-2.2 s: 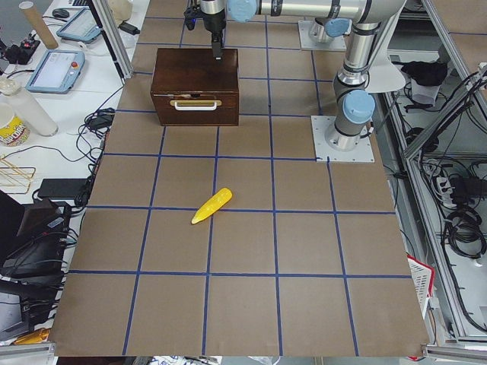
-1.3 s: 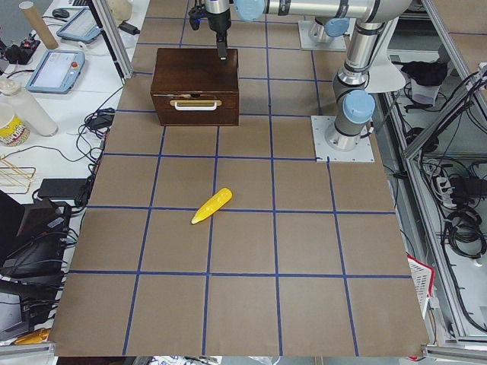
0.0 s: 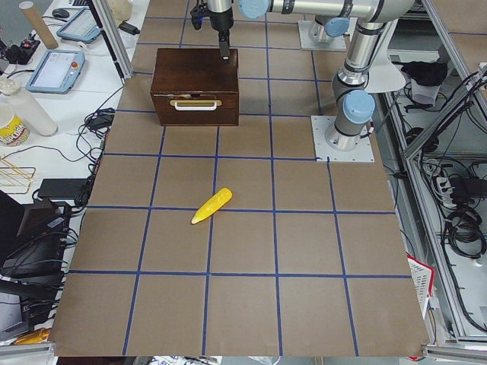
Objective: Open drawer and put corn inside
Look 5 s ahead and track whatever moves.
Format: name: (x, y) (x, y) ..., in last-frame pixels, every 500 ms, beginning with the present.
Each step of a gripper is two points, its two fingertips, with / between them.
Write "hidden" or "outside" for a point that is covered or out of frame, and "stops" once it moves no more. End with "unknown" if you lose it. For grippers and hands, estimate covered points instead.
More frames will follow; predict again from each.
robot's left gripper: (227, 65)/(227, 50) (218, 90)/(215, 74) (201, 112)/(201, 93) (194, 119)/(194, 99) (192, 123)/(192, 103) (193, 125)/(194, 104) (194, 127)/(195, 107) (195, 129)/(196, 109) (195, 131)/(196, 111) (193, 132)/(196, 112) (193, 135)/(196, 115)

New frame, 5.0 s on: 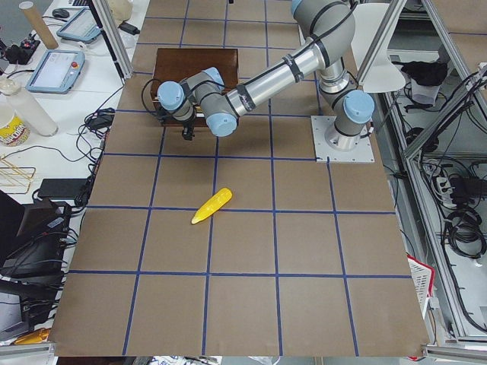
wooden drawer with white handle: (196, 106) (195, 109) (195, 112) stops
robot's left gripper: (193, 135)/(196, 115) (193, 142)/(197, 122) (191, 147)/(195, 127) (191, 151)/(195, 131) (191, 152)/(195, 131) (192, 155)/(195, 134) (205, 178)/(201, 156) (217, 195)/(206, 178) (221, 210)/(209, 194) (221, 213)/(209, 198) (217, 209)/(211, 202)

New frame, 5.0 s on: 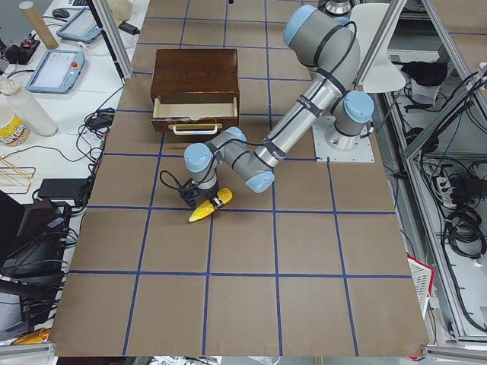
yellow corn cob: (212, 205) (195, 170) (181, 136) (180, 98) (187, 103) (190, 105) (193, 107) (195, 109) (197, 110) stops
robot's left gripper: (217, 209)/(211, 202) (201, 190)/(197, 182) (185, 138)/(184, 132) (184, 105)/(184, 99) (191, 109)/(192, 104) (194, 111)/(195, 106) (196, 115)/(197, 105) (196, 116)/(198, 97) (193, 105)/(196, 86) (194, 83)/(196, 65) (202, 70)/(205, 54)

